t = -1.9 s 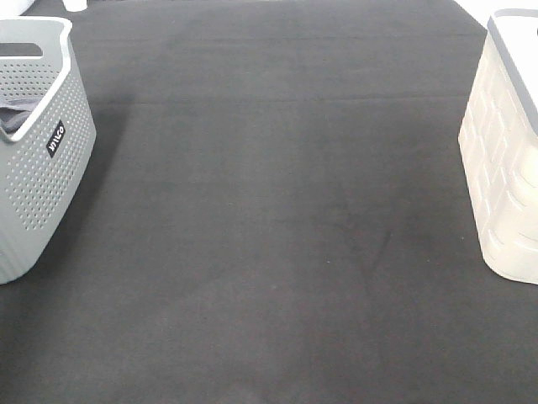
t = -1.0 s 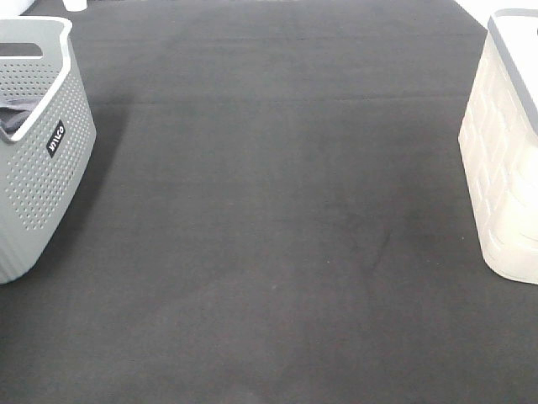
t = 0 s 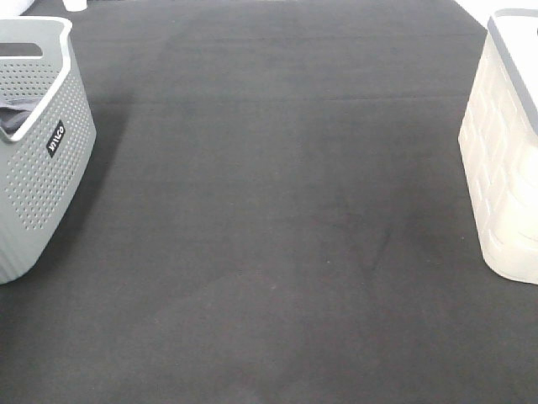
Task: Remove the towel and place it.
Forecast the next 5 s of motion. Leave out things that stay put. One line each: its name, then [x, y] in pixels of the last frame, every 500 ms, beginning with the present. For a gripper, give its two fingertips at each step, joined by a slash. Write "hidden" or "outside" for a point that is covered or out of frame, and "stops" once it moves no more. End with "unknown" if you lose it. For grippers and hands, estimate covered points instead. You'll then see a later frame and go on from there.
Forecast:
grey towel: [15, 115] [15, 115] [12, 109] [11, 101] [9, 94] [66, 38] [256, 77] [279, 68] [297, 86] [303, 90] [309, 94]
right gripper: outside outside outside outside outside outside [402, 57]/[433, 24] [344, 57]/[372, 33] [289, 133]/[317, 104] [289, 129]/[327, 96] [288, 125]/[337, 89]

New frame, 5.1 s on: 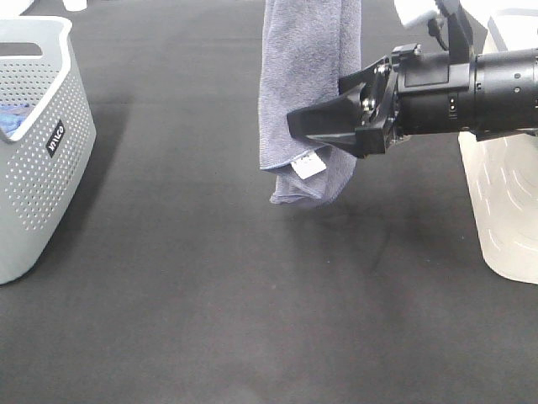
grey towel: [309, 94] [296, 92] [294, 96] [305, 102] [335, 119] [324, 114] [327, 112] [329, 111] [333, 109] [335, 107] [335, 104]
right gripper: [288, 125]/[339, 88] [292, 136]/[331, 108] [301, 128]/[328, 109] [323, 123]/[327, 118] [353, 108]/[355, 102] [349, 140]/[352, 134] [340, 119]/[343, 114] [331, 98]/[335, 93] [328, 80]/[331, 76] [325, 86]/[334, 80] [315, 119]/[332, 110]

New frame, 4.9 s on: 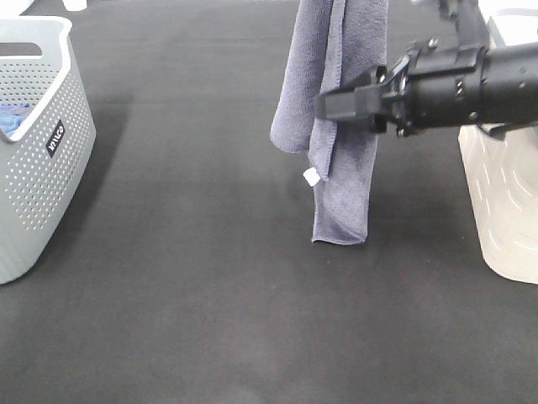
grey towel: [335, 105] [334, 104] [323, 116] [300, 143] [296, 120] [279, 86] [257, 37] [266, 93] [266, 121] [264, 144] [261, 164]
left gripper: outside outside outside outside outside outside outside [192, 62]/[188, 61] [179, 124]/[176, 121] [164, 171]/[162, 168] [146, 219]/[145, 216]
right gripper: [316, 107]/[335, 97] [313, 154]/[327, 146] [331, 200]/[335, 194] [415, 183]/[410, 176] [456, 83]/[451, 77] outside outside [372, 77]/[376, 79] [371, 128]/[375, 129] [378, 186]/[382, 186] [387, 221]/[392, 221]

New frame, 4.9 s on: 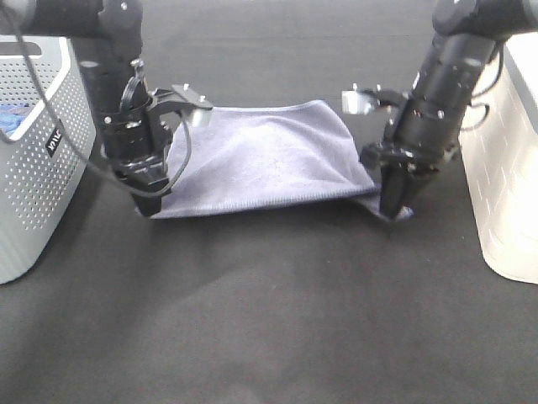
grey towel: [262, 161] [256, 184] [251, 207] [254, 226] [254, 231] stops
left gripper: [150, 215]/[148, 212] [126, 245]/[124, 242] [105, 273]/[103, 270] [103, 283]/[102, 280] [101, 288]/[100, 284] [103, 295]/[100, 278] [109, 292]/[104, 273] [110, 231]/[102, 214] [78, 129]/[67, 116] outside outside
right gripper: [388, 217]/[392, 217] [387, 248]/[392, 249] [387, 279]/[393, 280] [391, 317]/[398, 314] [390, 331]/[427, 319] [389, 336]/[433, 321] [382, 297]/[428, 282] [369, 193]/[422, 185] [369, 83]/[435, 82] outside outside

